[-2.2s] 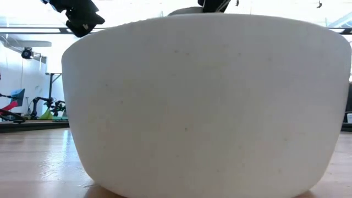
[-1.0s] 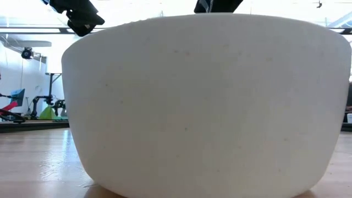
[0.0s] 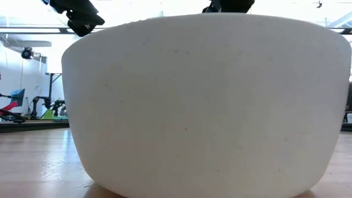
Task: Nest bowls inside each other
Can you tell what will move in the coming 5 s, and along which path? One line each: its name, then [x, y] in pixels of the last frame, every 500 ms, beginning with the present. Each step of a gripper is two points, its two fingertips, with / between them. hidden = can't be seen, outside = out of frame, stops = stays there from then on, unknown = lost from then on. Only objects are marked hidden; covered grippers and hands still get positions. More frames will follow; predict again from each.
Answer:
white bowl: [206, 108] [206, 108] [206, 108] [206, 108] [206, 108] [206, 108] [190, 107] [175, 97] [186, 48] [225, 0] [223, 4]
left gripper: [105, 21]/[98, 11] [105, 21]/[98, 11] [106, 20]/[100, 9] [110, 11]/[101, 2] [103, 9]/[96, 0] [92, 26]/[88, 13] [86, 21]/[82, 8] [81, 11]/[77, 0] outside [76, 6]/[70, 0] [80, 6]/[74, 0]
right gripper: [216, 63]/[228, 65] [215, 52]/[228, 55] [221, 0]/[234, 12] [255, 0]/[270, 2] [288, 2]/[304, 15] [285, 38]/[322, 57] [274, 55]/[304, 70] [264, 63]/[283, 74] outside [257, 0]/[265, 0] [239, 4]/[245, 5]

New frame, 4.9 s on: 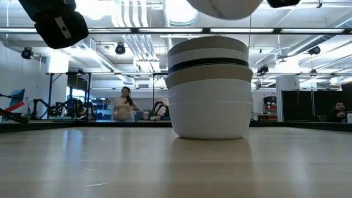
white bowl: [224, 0] [215, 19] [212, 37] [207, 53] [210, 53] [211, 55] [212, 58] [213, 61] [213, 58] [214, 53] [215, 53]
left gripper: [76, 6]/[70, 0] [98, 9]/[91, 0] [105, 14]/[96, 0] [105, 14]/[95, 1] [105, 14]/[95, 1] [107, 15]/[97, 1] [110, 16]/[98, 1] [113, 16]/[100, 2] [135, 5]/[122, 0] stops
right gripper: [242, 0]/[248, 0] [229, 20]/[234, 23] [218, 40]/[223, 42] [208, 58]/[213, 59] [210, 58]/[215, 59] [212, 60]/[217, 61] [214, 63]/[220, 64] [217, 65]/[222, 66] [215, 61]/[220, 62] [212, 58]/[218, 59] [212, 58]/[219, 59]

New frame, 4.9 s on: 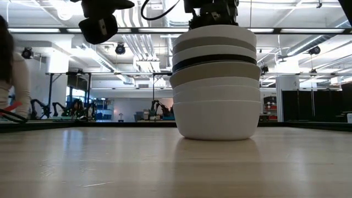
white bowl: [215, 53] [215, 53] [215, 53] [215, 53] [214, 53] [214, 53] [214, 52] [214, 52] [213, 52] [212, 52] [207, 53]
gray bowl: [215, 63] [215, 63] [215, 63] [215, 63] [214, 63] [214, 63] [214, 62] [214, 62] [213, 62] [212, 62] [207, 62]
black bowl: [215, 80] [215, 80] [215, 80] [215, 80] [215, 80] [215, 80] [215, 79] [215, 79] [214, 79] [213, 79] [208, 79]
left gripper: [135, 5]/[122, 0] [135, 5]/[122, 0] [141, 3]/[129, 0] [165, 5]/[159, 2] [183, 22]/[182, 8] [184, 23]/[184, 9] [185, 25]/[186, 11] [180, 32]/[181, 19] [166, 48]/[166, 36] [151, 64]/[152, 54] [144, 69]/[145, 59]
right gripper: [213, 58]/[218, 59] [210, 57]/[222, 59] [210, 41]/[221, 45] [216, 2]/[220, 3] [222, 8]/[222, 15] [223, 11]/[223, 18] [224, 14]/[224, 20] [232, 31]/[233, 36] [252, 70]/[254, 73] [272, 108]/[276, 111] [275, 117]/[279, 118]

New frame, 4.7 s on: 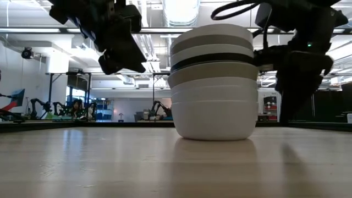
white bowl: [212, 52] [204, 53] [196, 53] [192, 53] stops
gray bowl: [212, 62] [204, 62] [196, 63] [192, 63] stops
white bowl: [212, 71] [204, 72] [197, 72] [192, 73] stops
black bowl: [212, 79] [205, 79] [197, 80] [193, 80] stops
beige bowl: [213, 87] [206, 88] [198, 88] [194, 89] stops
white bowl: [214, 100] [206, 100] [199, 100] [194, 100] stops
white bowl: [215, 107] [207, 107] [199, 108] [195, 108] stops
white bowl: [215, 120] [207, 120] [200, 120] [195, 120] stops
left gripper: [145, 71]/[146, 61] [142, 68]/[144, 57] [140, 64]/[141, 54] [140, 58]/[141, 48] [145, 46]/[146, 36] [147, 42]/[148, 31] [156, 34]/[155, 23] [162, 36]/[161, 30] [154, 7]/[152, 6] outside outside
right gripper: [281, 124]/[284, 125] [272, 112]/[275, 114] [264, 100]/[266, 102] [250, 80]/[252, 84] [229, 50]/[230, 58] [217, 34]/[219, 42] [218, 34]/[219, 42] [220, 36]/[221, 45] [220, 7]/[221, 9] outside outside

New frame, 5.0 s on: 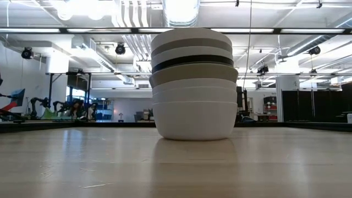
left gripper: outside outside [70, 3]/[68, 2] [80, 17]/[79, 13] [91, 37]/[90, 34] [92, 48]/[91, 44] [91, 48]/[90, 44] [91, 53]/[90, 49] [92, 65]/[92, 62] [93, 78]/[93, 74] [93, 78]/[93, 74]
right gripper: outside outside [302, 0]/[307, 0] [289, 0]/[295, 0] [282, 3]/[286, 4] [281, 11]/[280, 14] [276, 25]/[275, 27] [273, 42]/[274, 44] [273, 51]/[273, 54] stops

